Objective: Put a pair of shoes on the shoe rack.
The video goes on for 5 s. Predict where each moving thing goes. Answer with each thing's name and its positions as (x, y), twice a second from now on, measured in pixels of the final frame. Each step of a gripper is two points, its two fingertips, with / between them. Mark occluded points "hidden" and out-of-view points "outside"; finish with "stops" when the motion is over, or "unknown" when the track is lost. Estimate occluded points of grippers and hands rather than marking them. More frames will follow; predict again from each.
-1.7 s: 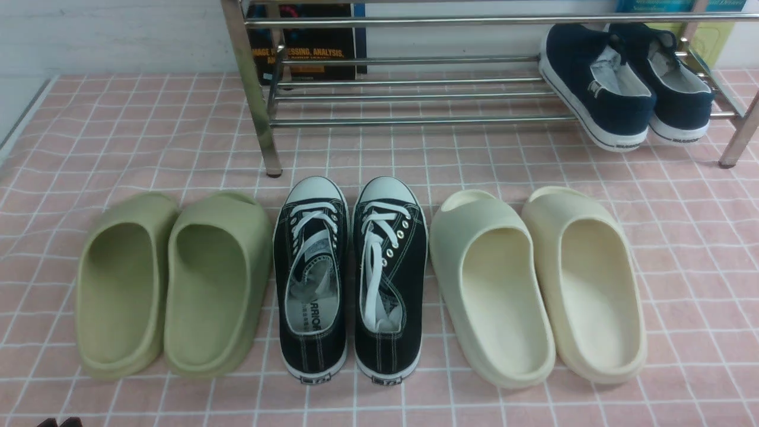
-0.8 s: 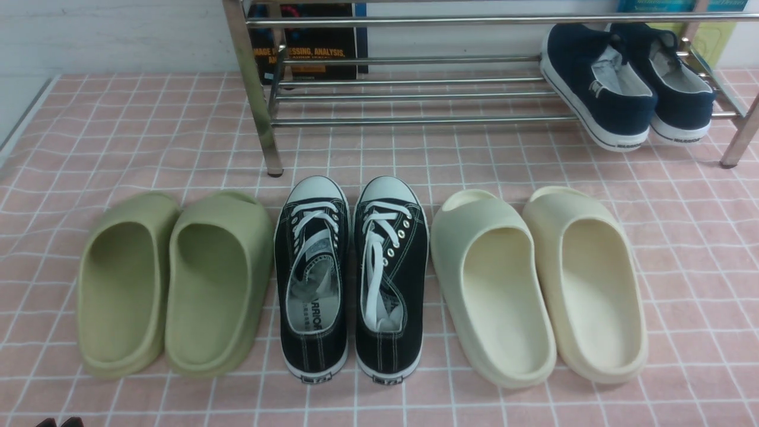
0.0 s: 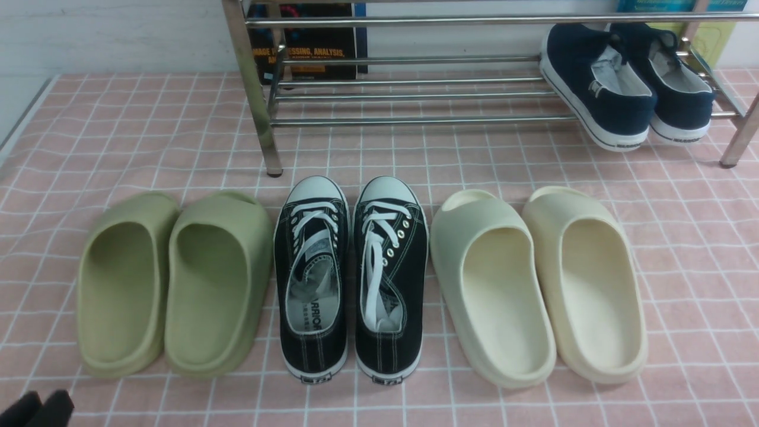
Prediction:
black canvas sneaker: (312, 280) (312, 280) (312, 280) (312, 280) (312, 280) (312, 280) (312, 280) (305, 272) (335, 171) (361, 111) (362, 95)
robot's left gripper: (37, 402)/(63, 403) outside outside (17, 219)/(18, 219) (196, 297)/(196, 297) (273, 309)/(275, 309) (296, 283)/(336, 290) (299, 286)/(300, 286) (317, 142)/(318, 142) (367, 86)/(368, 86) (344, 88)/(345, 87)

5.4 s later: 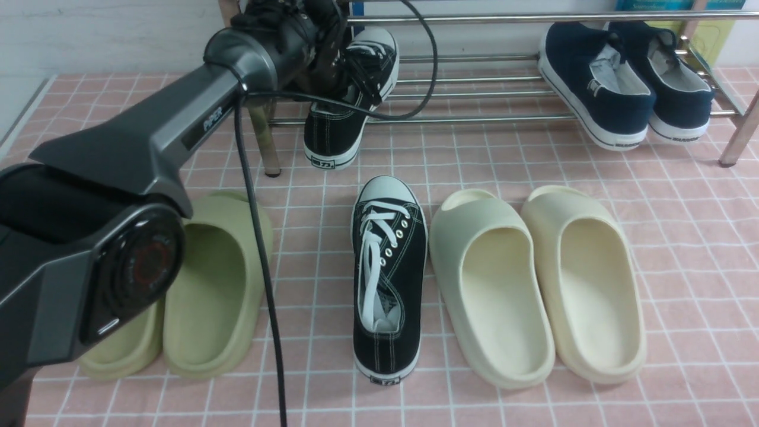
black canvas sneaker: (389, 280) (389, 280) (389, 280) (389, 280) (389, 280) (389, 280) (390, 280) (394, 280) (408, 140) (411, 131) (417, 107)
robot's left gripper: (342, 89)/(357, 87) (365, 107)/(380, 107) (360, 86)/(362, 86) (345, 83)/(350, 82) (311, 40)/(350, 38) (344, 216)/(383, 226) (368, 234)/(407, 246) (384, 274)/(399, 278) (409, 132)/(416, 133) (422, 137)/(428, 137) (424, 96)/(430, 97)

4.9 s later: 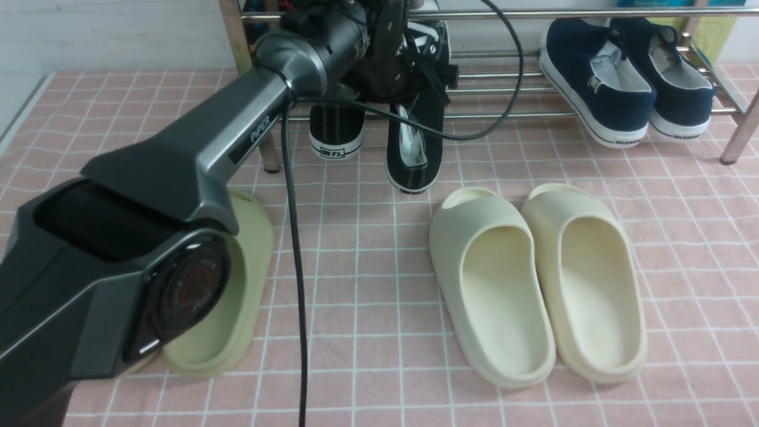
black canvas sneaker: (417, 107) (417, 107) (414, 107) (415, 104) (416, 101) (417, 98) (418, 94) stops
robot's left gripper: (424, 96)/(429, 97) (425, 89)/(441, 91) (429, 35)/(459, 37) (463, 206)/(463, 206) (425, 227)/(425, 227) (451, 165)/(452, 165) (467, 126)/(467, 126) (454, 132)/(454, 132) (430, 139)/(431, 140) (388, 164)/(389, 164) (379, 155)/(381, 155)

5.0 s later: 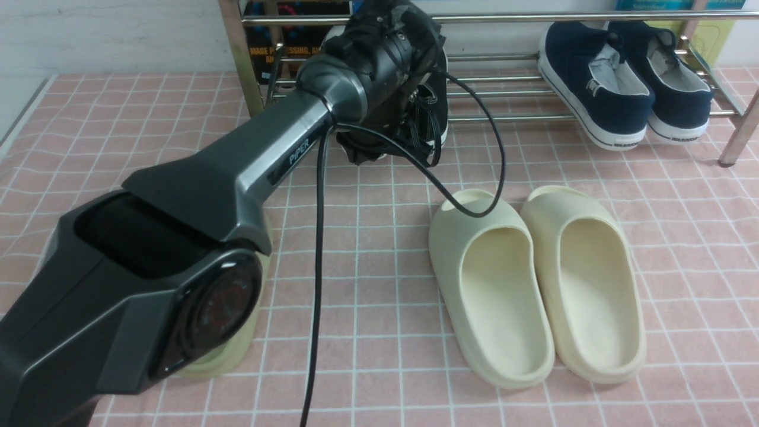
robot's left gripper: (379, 155)/(381, 156) (376, 154)/(378, 155) (399, 144)/(401, 144) (380, 133)/(383, 133) (414, 49)/(418, 50) outside (82, 222)/(90, 224) outside (68, 349)/(71, 351) (69, 406)/(74, 409) outside

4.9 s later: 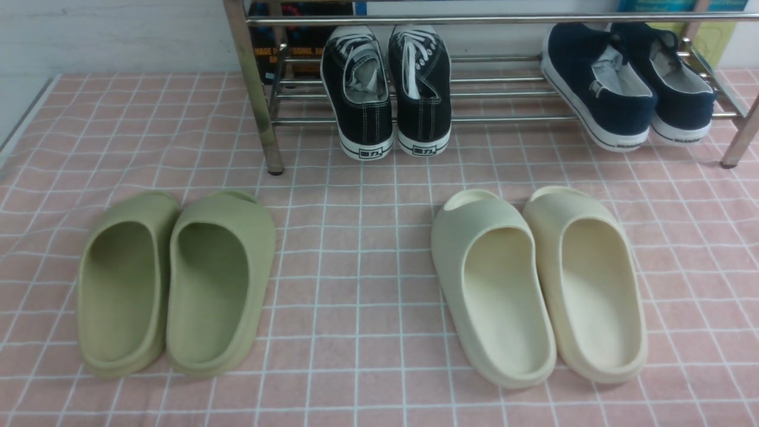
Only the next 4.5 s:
robot's left gripper: outside (79, 426)/outside (36, 426)/(42, 426) outside stops

